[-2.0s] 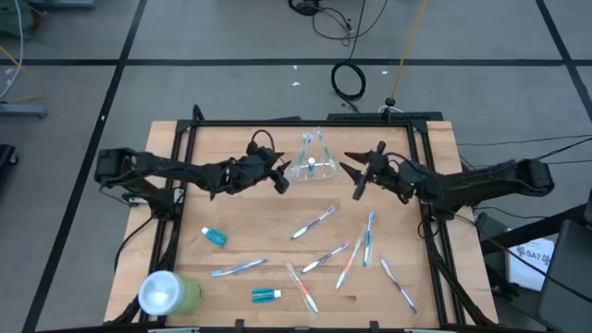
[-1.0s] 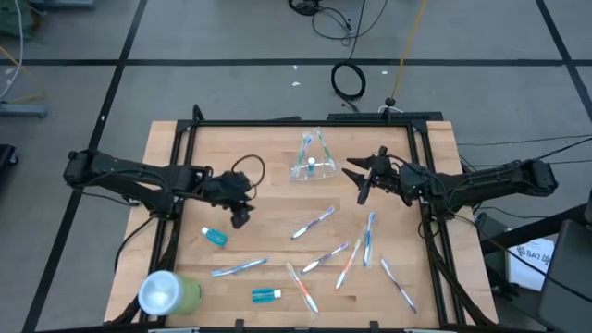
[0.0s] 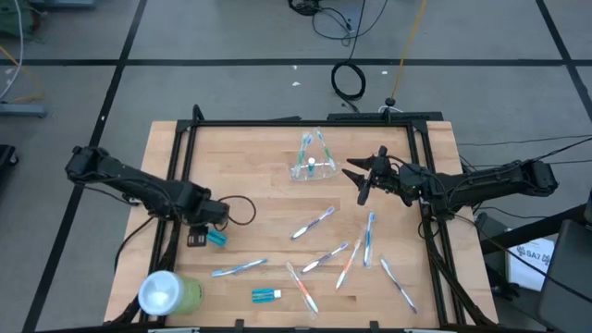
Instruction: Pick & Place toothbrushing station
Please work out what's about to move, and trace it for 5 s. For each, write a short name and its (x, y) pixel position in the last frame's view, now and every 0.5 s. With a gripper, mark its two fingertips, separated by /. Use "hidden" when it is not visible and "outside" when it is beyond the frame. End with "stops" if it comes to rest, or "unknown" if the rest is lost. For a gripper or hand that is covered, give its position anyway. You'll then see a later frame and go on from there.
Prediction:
teal mouthwash bottle: (215, 236) (215, 237) (218, 237) (245, 232) (270, 219) (292, 201) (300, 188) (297, 187) (299, 186) (303, 186) (310, 183)
robot's left gripper: (203, 222)/(202, 231) (205, 228)/(204, 237) (209, 234)/(208, 239) (241, 228)/(239, 234) (273, 206)/(271, 211) (299, 185)/(297, 187) (295, 175)/(292, 177) (292, 173)/(289, 175) (296, 171)/(293, 173) (300, 170)/(297, 171) (308, 166)/(304, 168)
robot's right gripper: (343, 169)/(347, 160) (343, 170)/(347, 162) (343, 170)/(347, 162) (344, 166)/(348, 158) (343, 164)/(347, 157) (328, 171)/(330, 166) (307, 181)/(309, 175) (304, 177)/(305, 171) stops

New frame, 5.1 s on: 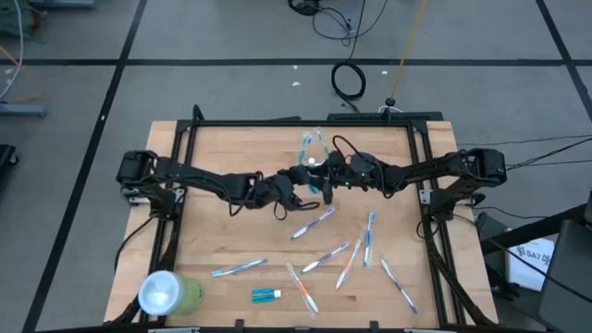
teal mouthwash bottle: (311, 182) (313, 181) (314, 181) (323, 179) (326, 178) (323, 180) stops
robot's left gripper: (307, 166)/(303, 168) (306, 166)/(303, 167) (308, 163)/(301, 169) (291, 143)/(294, 157) (294, 160)/(294, 174) (313, 172)/(311, 185) (315, 170)/(314, 184) (315, 167)/(314, 180) (315, 171)/(314, 185) (314, 169)/(315, 182) (315, 172)/(315, 178)
robot's right gripper: (303, 179)/(305, 173) (304, 179)/(305, 174) (305, 181)/(306, 176) (317, 179)/(318, 174) (322, 180)/(324, 173) (315, 180)/(316, 174) stops

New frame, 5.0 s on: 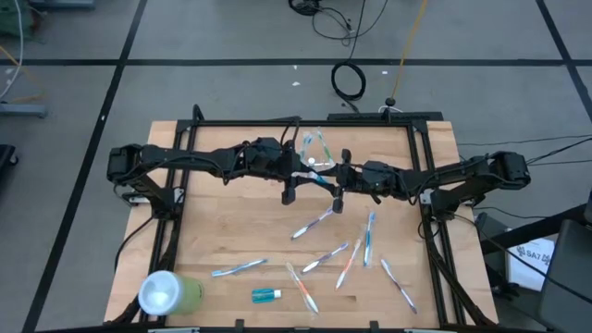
teal mouthwash bottle: (320, 180) (315, 172) (310, 160) hidden (314, 148) hidden hidden hidden hidden hidden hidden
robot's left gripper: (315, 172)/(315, 178) (310, 166)/(311, 172) (306, 152)/(308, 158) (319, 146)/(320, 152) (315, 140)/(317, 146) (313, 144)/(315, 151) (309, 138)/(311, 144) (308, 148)/(309, 154) (306, 151)/(307, 158) (304, 154)/(306, 161) (304, 157)/(305, 164)
robot's right gripper: (313, 182)/(314, 176) (317, 181)/(320, 171) (327, 179)/(331, 169) (333, 182)/(336, 173) (340, 181)/(343, 172) stops

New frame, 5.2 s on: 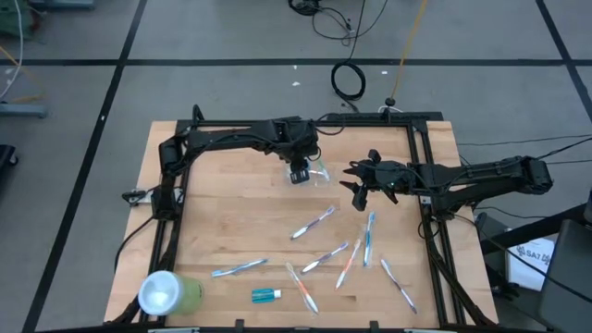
robot's left gripper: (303, 158)/(304, 164) (302, 159)/(303, 166) (301, 156)/(302, 166) (292, 149)/(294, 160) (282, 151)/(283, 164) (265, 188)/(264, 200) (261, 194)/(259, 206) (259, 180)/(257, 193) stops
robot's right gripper: (340, 181)/(344, 172) (340, 181)/(344, 172) (340, 181)/(344, 172) (340, 181)/(344, 172) (340, 181)/(344, 172) (343, 187)/(346, 178) (327, 207)/(325, 197) (317, 219)/(314, 210) (325, 214)/(324, 205) (333, 214)/(333, 205) (334, 212)/(334, 208)

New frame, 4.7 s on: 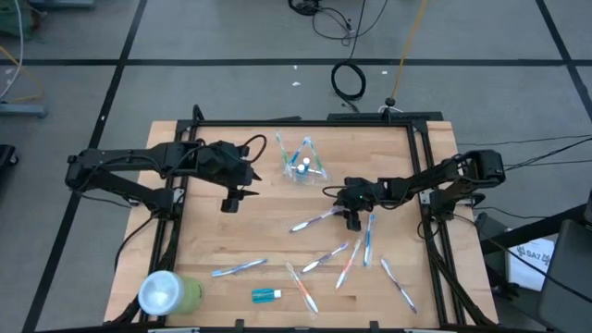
purple and white toothbrush: (314, 220) (314, 212) (302, 213) (326, 183) (328, 174) (326, 169) (325, 166) stops
robot's left gripper: (262, 179)/(259, 193) (262, 178)/(260, 191) (257, 156)/(259, 169) (259, 153)/(261, 167) (259, 153)/(261, 167) (259, 154)/(261, 167) (259, 154)/(261, 167) (259, 154)/(261, 167) (256, 173)/(259, 185) (251, 207)/(252, 219) (251, 230)/(249, 244)
robot's right gripper: (334, 214)/(334, 206) (334, 210)/(334, 209) (326, 202)/(325, 201) (343, 170)/(343, 168) (357, 152)/(356, 151) (346, 154)/(345, 153) (335, 158)/(333, 158) (328, 155)/(325, 151) (320, 158)/(324, 151) (322, 165)/(325, 157) (321, 166)/(325, 158)

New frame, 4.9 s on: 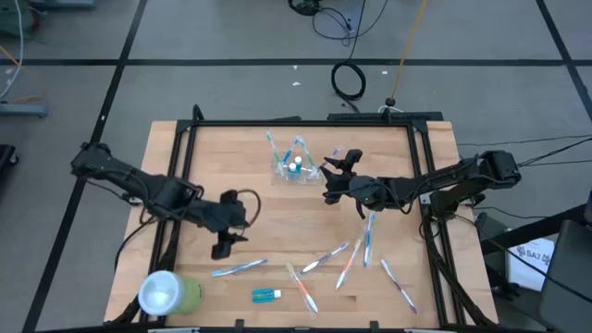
blue and white toothbrush: (240, 267) (240, 267) (240, 267) (239, 267) (242, 265) (253, 253) (276, 225) (292, 201) (287, 197) (296, 199) (301, 200)
robot's left gripper: (250, 225)/(249, 239) (253, 240)/(253, 252) (240, 264)/(239, 276) (228, 269)/(229, 281) (229, 269)/(229, 270) (244, 249)/(243, 250) (268, 201)/(267, 202) (287, 197)/(287, 197) (287, 193)/(287, 194) (298, 194)/(297, 194) (302, 193)/(302, 193)
robot's right gripper: (321, 166)/(325, 158) (321, 166)/(325, 158) (314, 181)/(317, 172) (313, 184)/(315, 175) (313, 184)/(315, 176) (311, 183)/(314, 175) (305, 195)/(306, 187) (303, 198)/(305, 192) (302, 194)/(305, 189) (302, 198)/(303, 192) (300, 202)/(301, 196)

